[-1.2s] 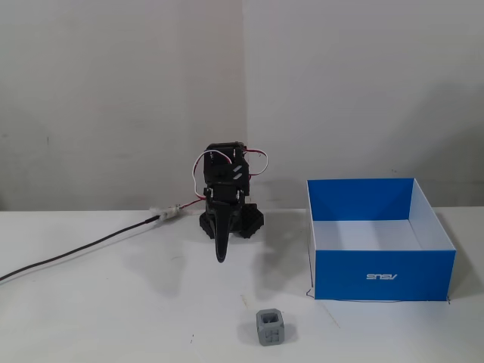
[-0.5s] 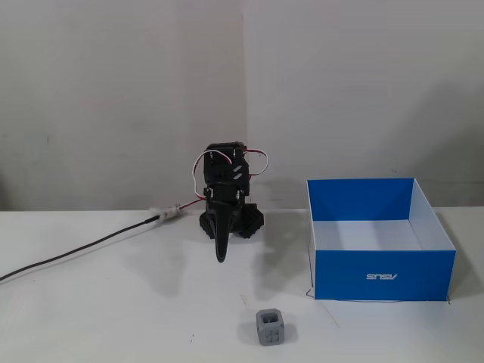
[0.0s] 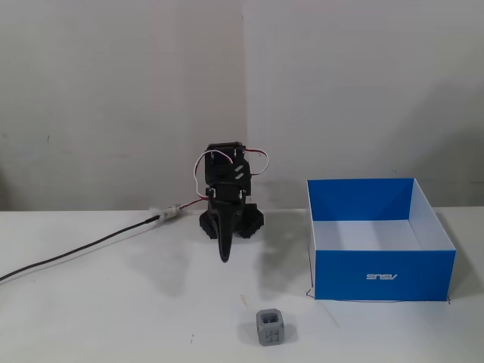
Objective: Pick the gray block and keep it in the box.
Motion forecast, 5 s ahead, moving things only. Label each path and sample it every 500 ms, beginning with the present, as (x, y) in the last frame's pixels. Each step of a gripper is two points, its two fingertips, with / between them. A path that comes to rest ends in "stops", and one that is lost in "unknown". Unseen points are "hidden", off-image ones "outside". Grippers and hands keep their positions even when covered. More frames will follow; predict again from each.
gray block: (270, 327) (270, 327) (270, 327) (270, 327) (271, 329) (279, 291) (290, 244) (337, 212) (358, 220) (351, 247) (351, 247)
gripper: (226, 261)/(226, 261) (239, 232)/(239, 232) (261, 274)/(264, 273) (261, 304)/(271, 314) (269, 324)/(279, 343) (264, 318)/(269, 328) (287, 246)/(295, 248) (360, 182)/(375, 175) (355, 214)/(382, 207) (345, 201)/(345, 201) (279, 181)/(279, 180)

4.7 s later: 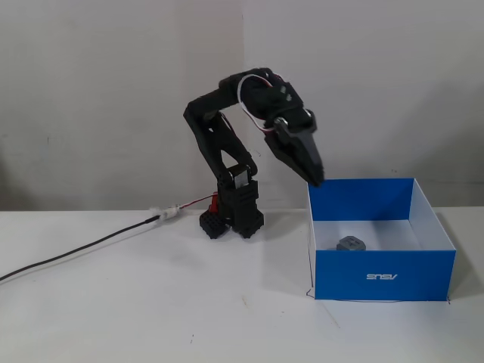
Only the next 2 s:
gripper: (323, 187)/(323, 187) (251, 192)/(251, 192) (204, 234)/(204, 234) (207, 262)/(207, 262) (207, 262)/(207, 262)

